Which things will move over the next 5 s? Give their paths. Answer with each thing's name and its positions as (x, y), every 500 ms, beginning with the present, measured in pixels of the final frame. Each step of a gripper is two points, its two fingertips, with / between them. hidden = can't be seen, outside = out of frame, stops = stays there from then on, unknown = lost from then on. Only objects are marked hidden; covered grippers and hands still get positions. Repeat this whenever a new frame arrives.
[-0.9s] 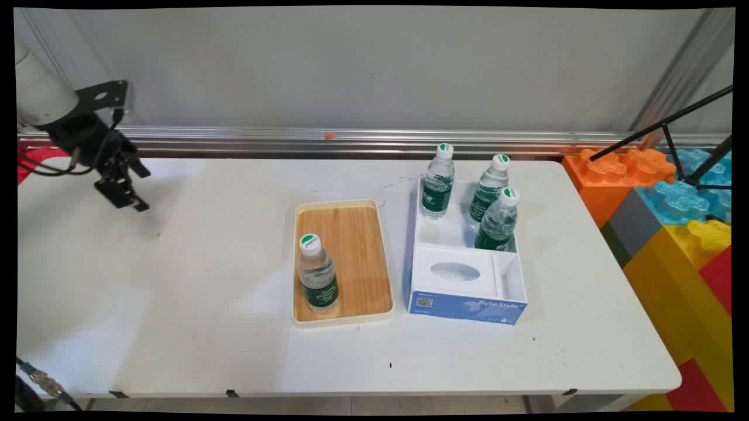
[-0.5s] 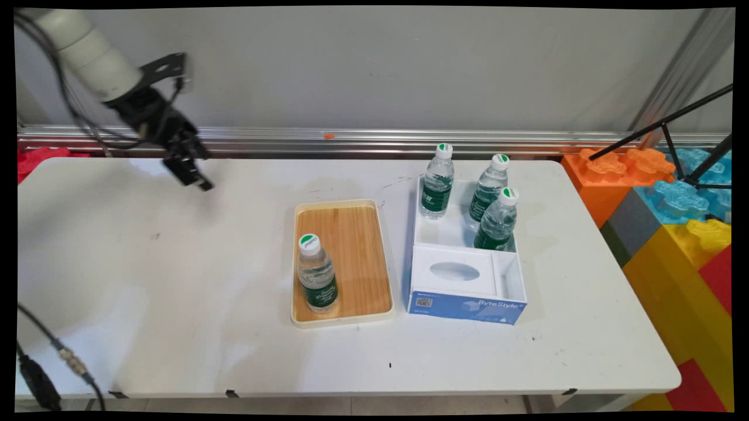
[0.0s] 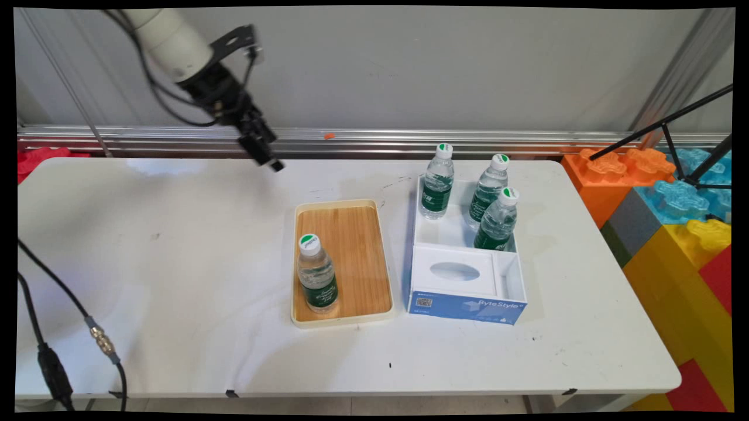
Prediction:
clear water bottle with green label: (438, 184) (438, 184) (438, 184) (438, 184) (438, 184) (438, 184) (437, 184) (445, 165) (447, 142) (420, 126) (396, 133)
black robot gripper: (280, 167)/(274, 139) (342, 156)/(329, 130) (390, 165)/(375, 140) (416, 182)/(404, 158) (444, 193)/(432, 168) (450, 194)/(440, 169) (447, 191)/(442, 174) (456, 171)/(451, 156) (459, 148)/(452, 132) (433, 131)/(428, 116) (410, 138)/(405, 122)

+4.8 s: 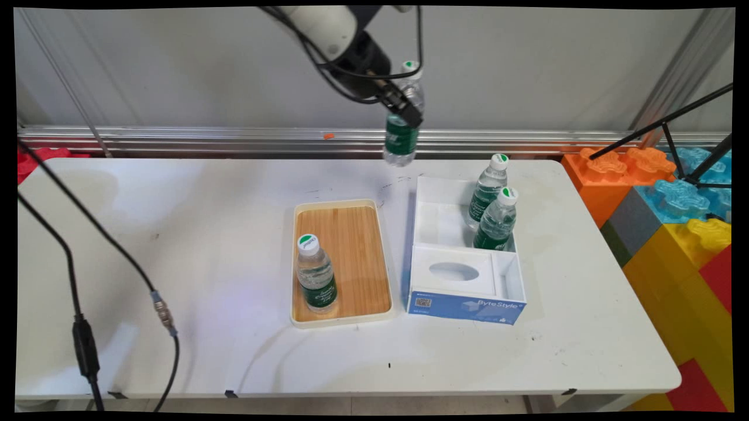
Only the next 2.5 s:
clear water bottle with green label: (404, 117) (385, 156) (368, 195) (363, 222) (369, 236) (373, 242)
black robot gripper: (418, 122)/(413, 106) (397, 162)/(394, 145) (377, 201)/(376, 183) (367, 229)/(371, 209) (373, 245)/(377, 225) (379, 254)/(382, 232)

